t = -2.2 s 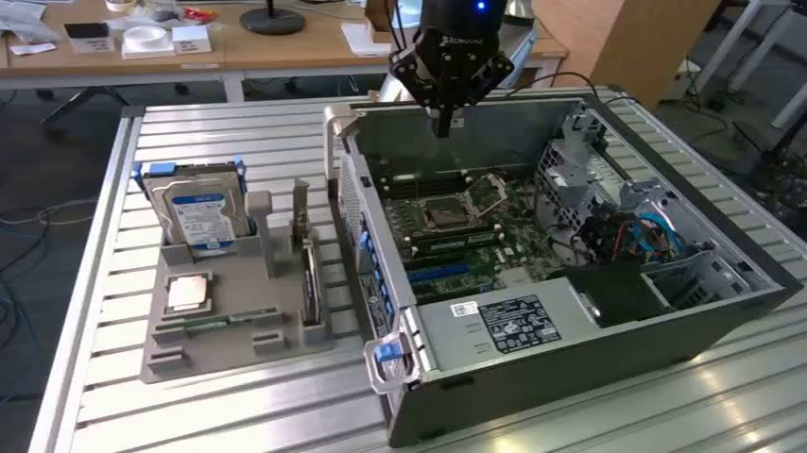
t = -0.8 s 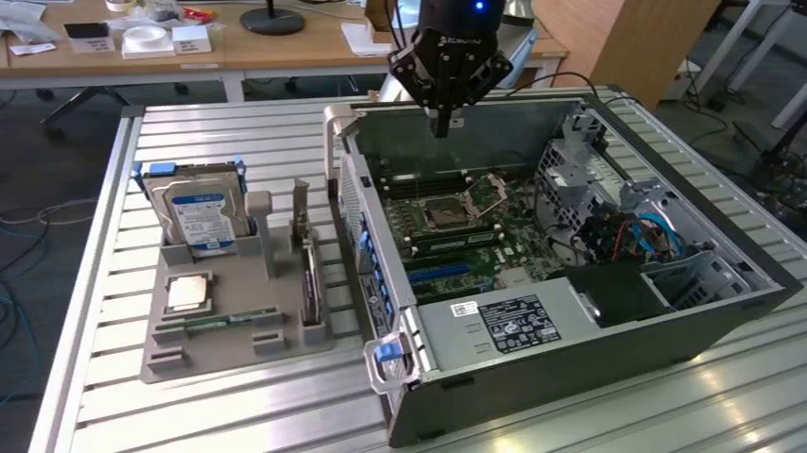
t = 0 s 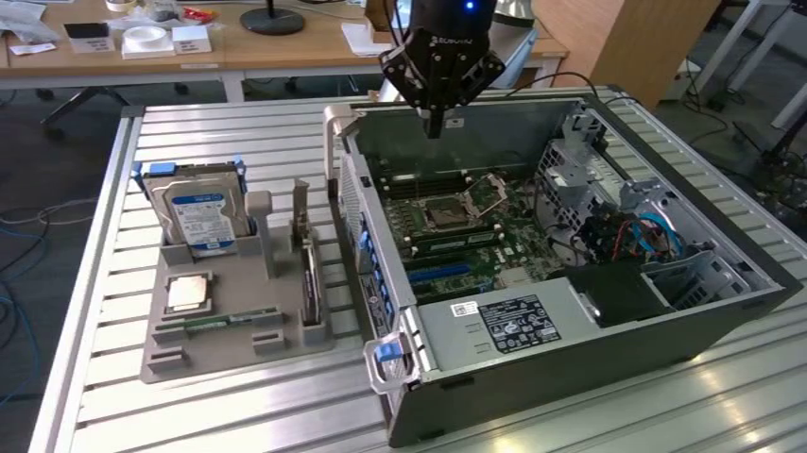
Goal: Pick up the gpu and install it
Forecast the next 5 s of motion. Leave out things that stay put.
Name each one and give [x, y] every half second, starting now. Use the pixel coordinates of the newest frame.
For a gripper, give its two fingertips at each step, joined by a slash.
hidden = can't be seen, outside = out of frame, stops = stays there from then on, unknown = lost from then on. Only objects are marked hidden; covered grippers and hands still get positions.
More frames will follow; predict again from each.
gripper: [430, 135]/[429, 135] [428, 135]/[427, 135] [424, 135]/[424, 135] [420, 136]/[419, 136] [415, 136]/[414, 136] [409, 137]/[408, 137] [399, 138]/[399, 138] [388, 139]/[387, 139] [376, 140]/[375, 140] [364, 141]/[364, 141] [355, 142]/[354, 142]

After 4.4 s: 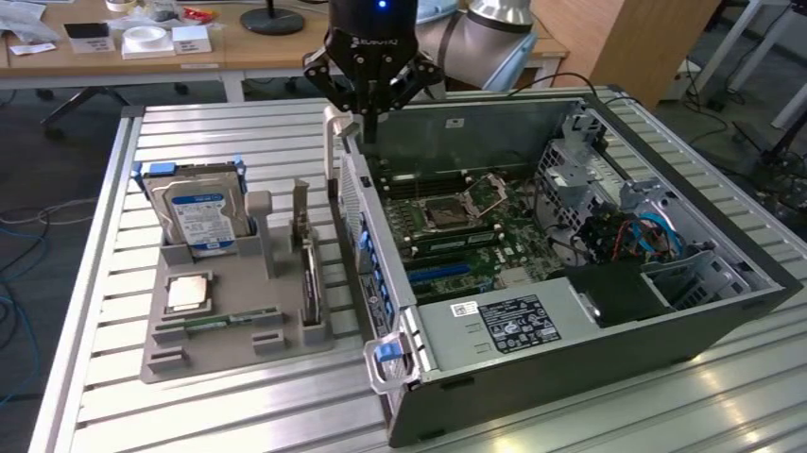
gripper: [366, 141]/[366, 141] [357, 141]/[356, 141] [349, 142]/[349, 142] [343, 143]/[342, 143] [336, 143]/[335, 143] [329, 144]/[329, 144] [321, 144]/[320, 144] stops

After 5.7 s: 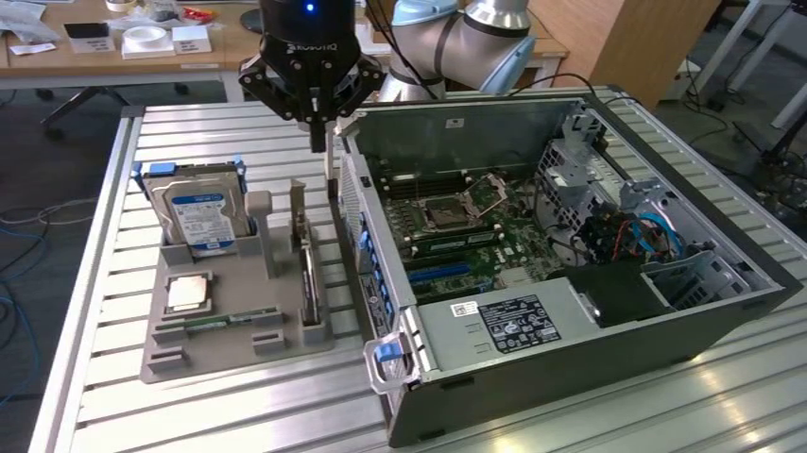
gripper: [319, 149]/[318, 149] [319, 151]/[318, 151] [319, 151]/[318, 151] [320, 153]/[319, 153] [321, 158]/[320, 158] [319, 164]/[318, 164] [312, 166]/[311, 166] [303, 168]/[303, 168] [299, 170]/[298, 170] stops

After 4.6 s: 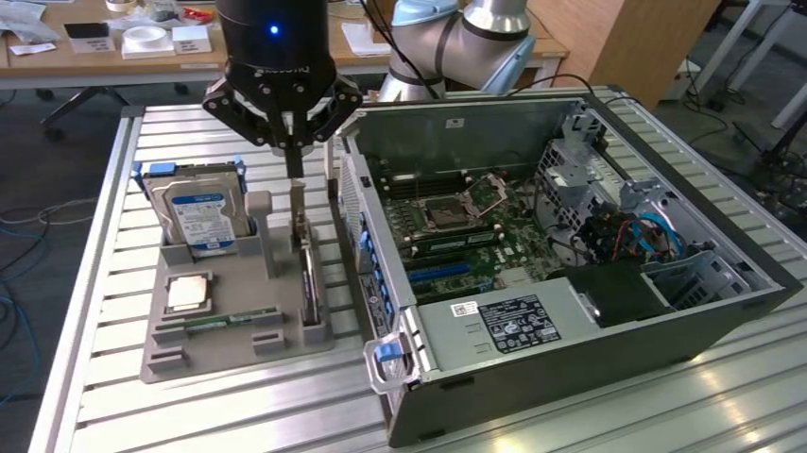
gripper: [296, 174]/[295, 174] [296, 174]/[295, 174] [296, 174]/[295, 174] [296, 174]/[295, 174] [296, 174]/[295, 175] [301, 174]/[289, 175] [309, 173]/[282, 175] [309, 175]/[282, 177] [309, 182]/[283, 184] [310, 188]/[284, 190] [310, 193]/[284, 195]

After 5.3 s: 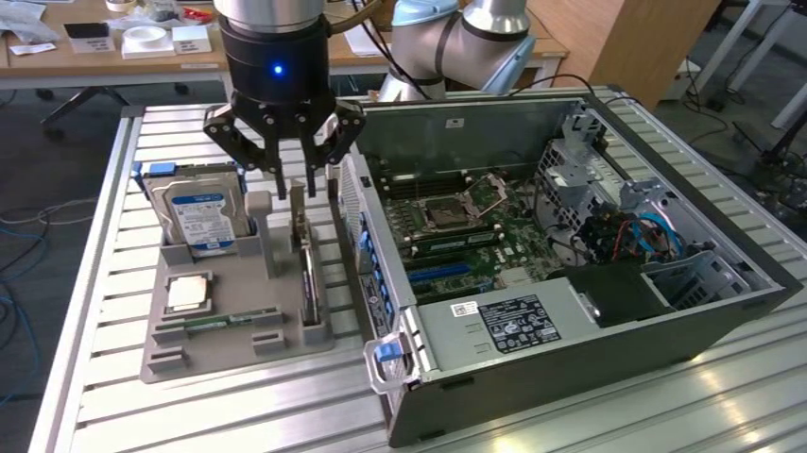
gripper: [310, 193]/[284, 195] [310, 196]/[285, 198] [311, 200]/[285, 202] [311, 203]/[286, 205] [311, 204]/[286, 206] [311, 205]/[286, 207] stops

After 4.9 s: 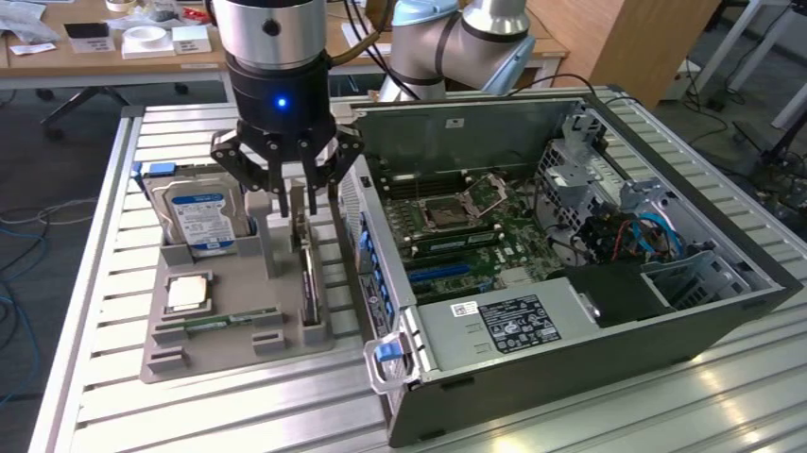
gripper: [312, 211]/[287, 213] [312, 212]/[287, 214] [312, 215]/[287, 217] [312, 217]/[288, 219] [312, 220]/[288, 222] [312, 221]/[288, 223] [313, 222]/[288, 225] stops

